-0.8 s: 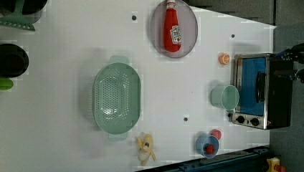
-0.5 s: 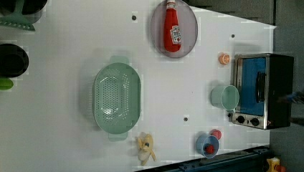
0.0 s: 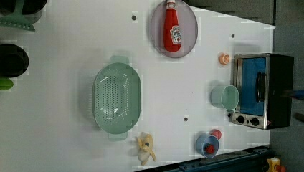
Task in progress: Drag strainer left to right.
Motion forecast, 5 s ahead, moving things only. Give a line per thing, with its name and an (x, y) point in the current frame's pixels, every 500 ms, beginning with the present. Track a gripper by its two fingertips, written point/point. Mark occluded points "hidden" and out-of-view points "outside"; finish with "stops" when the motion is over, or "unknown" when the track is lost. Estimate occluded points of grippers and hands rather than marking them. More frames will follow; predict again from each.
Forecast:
green oval strainer: (116, 98) (116, 98) (116, 98) (116, 98) (118, 100) (128, 99) (138, 98) (153, 96) (173, 92) (186, 91) (194, 92)
black robot gripper: outside outside (132, 107)/(144, 132) (124, 93)/(131, 117) (123, 94)/(128, 117) (132, 93)/(136, 115) (143, 90)/(146, 112) (157, 87)/(160, 108) (176, 82)/(178, 103) (189, 81)/(191, 101) (197, 82)/(198, 101)

